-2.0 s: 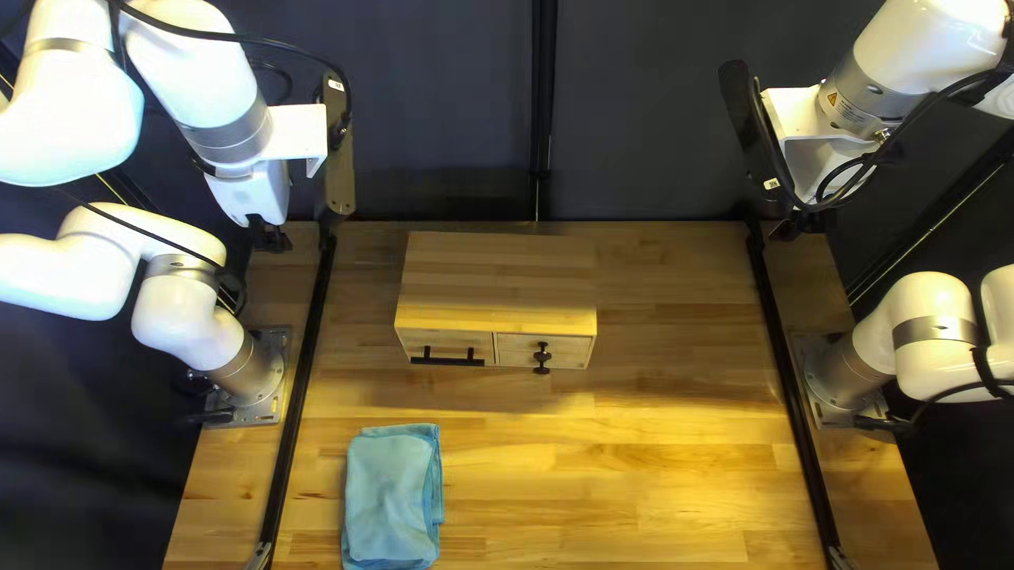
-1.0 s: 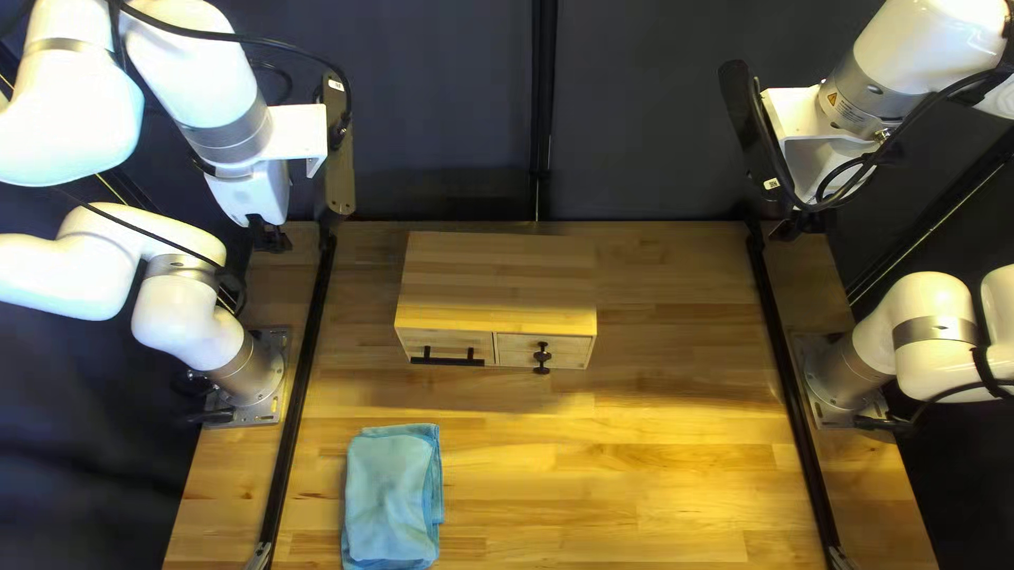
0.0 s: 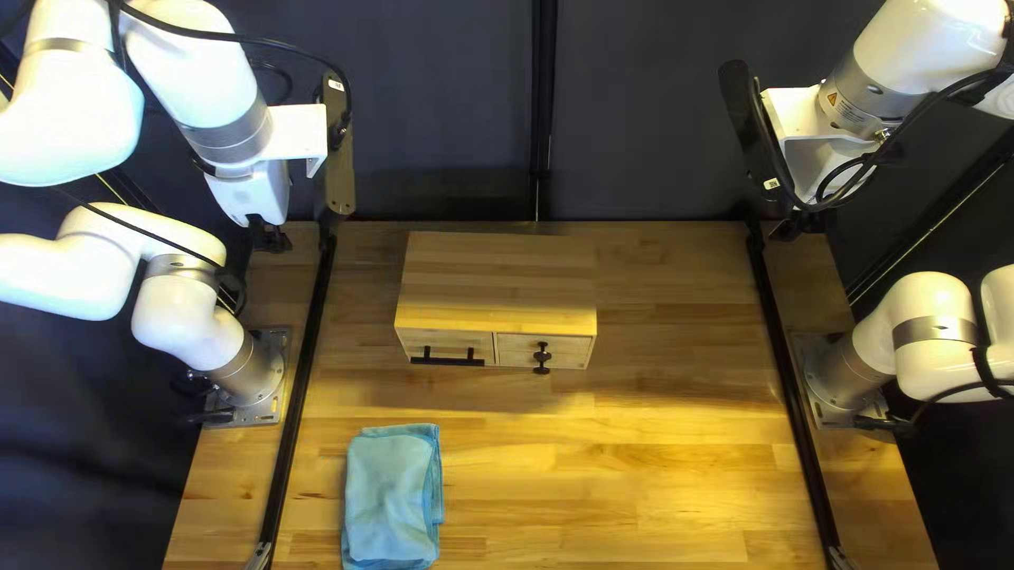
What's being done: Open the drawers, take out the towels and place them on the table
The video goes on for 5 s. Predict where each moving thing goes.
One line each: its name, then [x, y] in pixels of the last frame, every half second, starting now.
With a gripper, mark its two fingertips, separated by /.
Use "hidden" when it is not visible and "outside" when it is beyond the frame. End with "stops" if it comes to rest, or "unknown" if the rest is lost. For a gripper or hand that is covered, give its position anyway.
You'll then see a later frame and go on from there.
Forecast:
right gripper: [776, 230]/[783, 238] [766, 219]/[784, 243] [731, 211]/[774, 276] [647, 239]/[720, 308] [576, 279]/[659, 331] [561, 288]/[645, 336] [542, 326]/[629, 361] [518, 374]/[608, 392] [494, 421]/[588, 423] [496, 414]/[585, 419] [498, 408]/[583, 415]

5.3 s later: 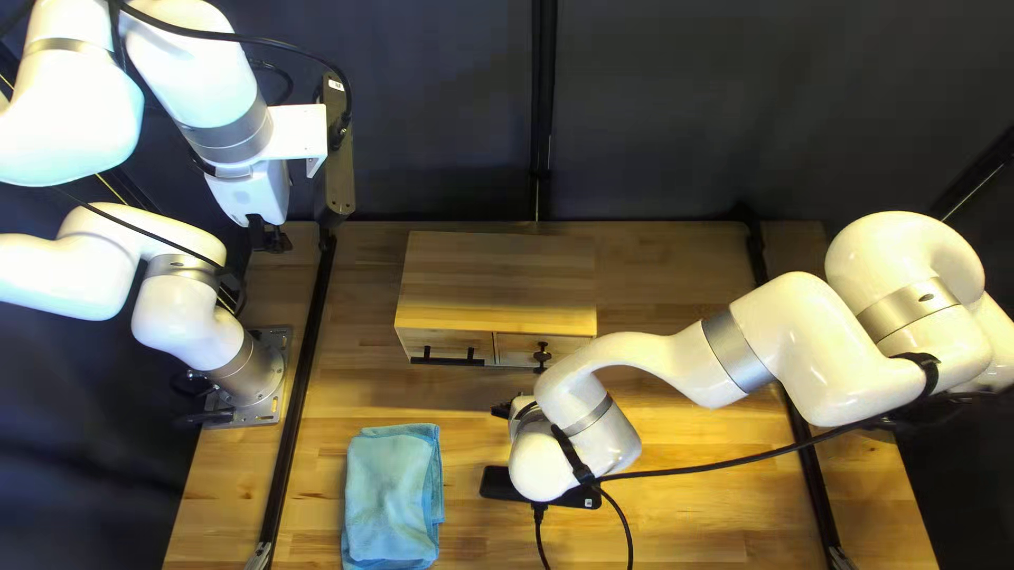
wooden drawer with black knob: [540, 353] [540, 353] [540, 353] [540, 353] [540, 353] [540, 355] [538, 359] [537, 362] [535, 370] [534, 378] [532, 384]
right gripper: [499, 404]/[581, 413] [499, 396]/[580, 404] [498, 389]/[578, 396] [497, 382]/[577, 387] [502, 376]/[575, 381] [509, 377]/[567, 381] [520, 383]/[555, 386] [530, 389]/[542, 391] [528, 402]/[539, 403] [520, 415]/[541, 417] [503, 427]/[551, 431]

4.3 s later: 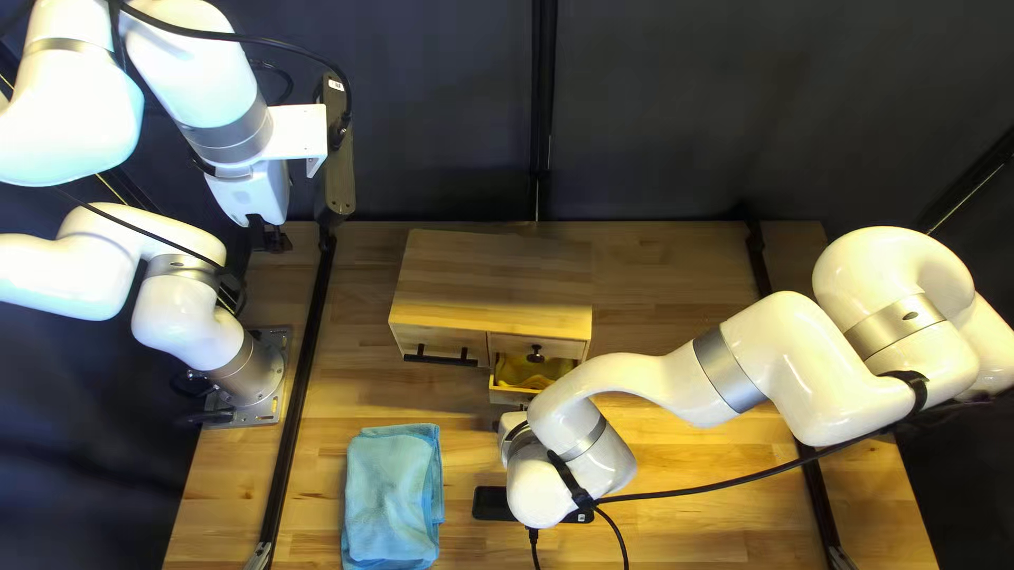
right gripper: [526, 410]/[537, 412] [509, 422]/[548, 426] [493, 435]/[558, 440] [490, 436]/[561, 441] [504, 422]/[554, 426] [519, 409]/[546, 411] [519, 401]/[548, 405] [499, 403]/[565, 414] [506, 399]/[557, 407] [504, 393]/[558, 401] [496, 390]/[563, 398]

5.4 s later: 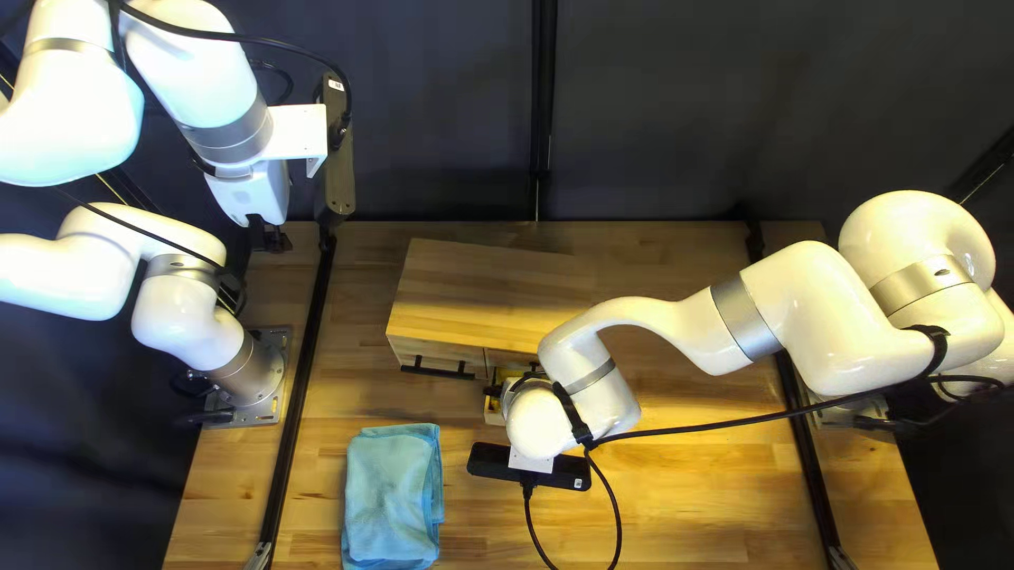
right gripper: [494, 388]/[562, 396] [496, 386]/[562, 394] [504, 386]/[553, 393] [521, 387]/[535, 389] [507, 385]/[547, 391] [494, 390]/[556, 400] [491, 397]/[556, 413] [489, 405]/[556, 425] [489, 415]/[558, 434] [491, 424]/[560, 442] [489, 423]/[562, 437]

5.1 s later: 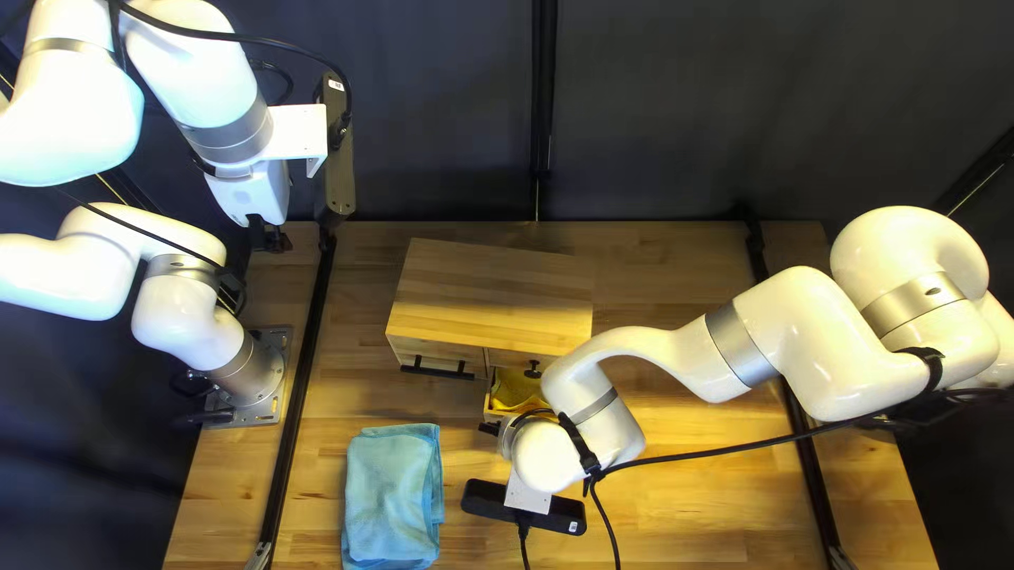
wooden drawer with black knob: [531, 393] [531, 393] [531, 393] [531, 393] [530, 398] [528, 413] stops
yellow towel: [531, 388] [531, 388] [531, 388] [531, 389] [530, 393] [528, 408] stops
right gripper: [488, 423]/[562, 435] [489, 428]/[564, 434] [488, 435]/[563, 436] [500, 436]/[551, 435] [519, 442]/[533, 442] [514, 462]/[534, 462] [501, 443]/[547, 446] [488, 419]/[562, 425] [485, 405]/[561, 413] stops

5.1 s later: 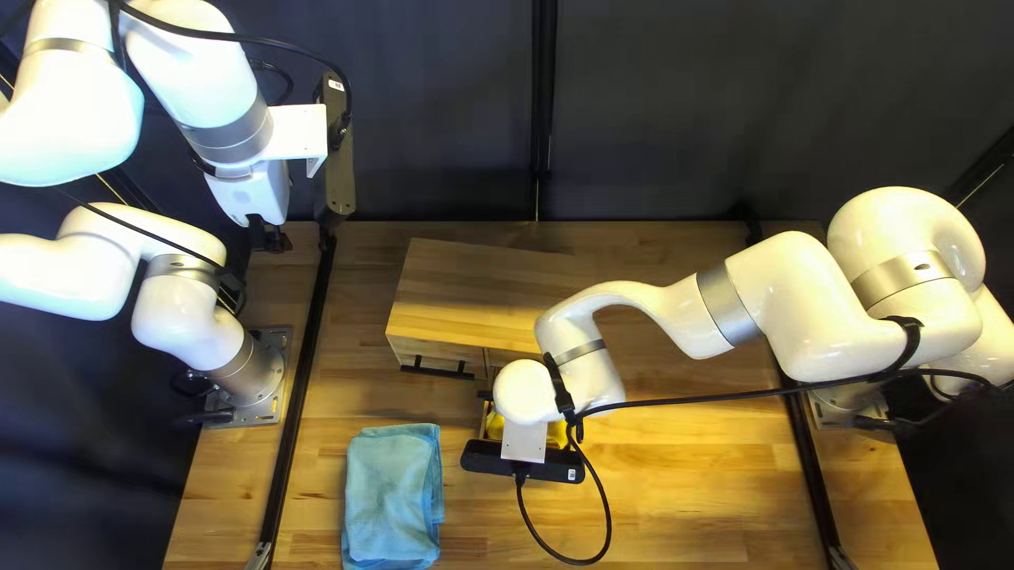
yellow towel: [528, 410] [528, 410] [528, 410] [528, 411] [528, 412] [530, 413] [533, 412] [565, 416] [596, 432] [612, 464] [624, 467]
right gripper: [486, 399]/[559, 407] [490, 399]/[553, 406] [503, 401]/[542, 405] [520, 403]/[531, 405] [524, 402]/[535, 404] [530, 401]/[542, 404] [538, 399]/[549, 402] [569, 399]/[580, 402] [600, 412]/[611, 416] [619, 443]/[630, 446] [624, 446]/[635, 450]

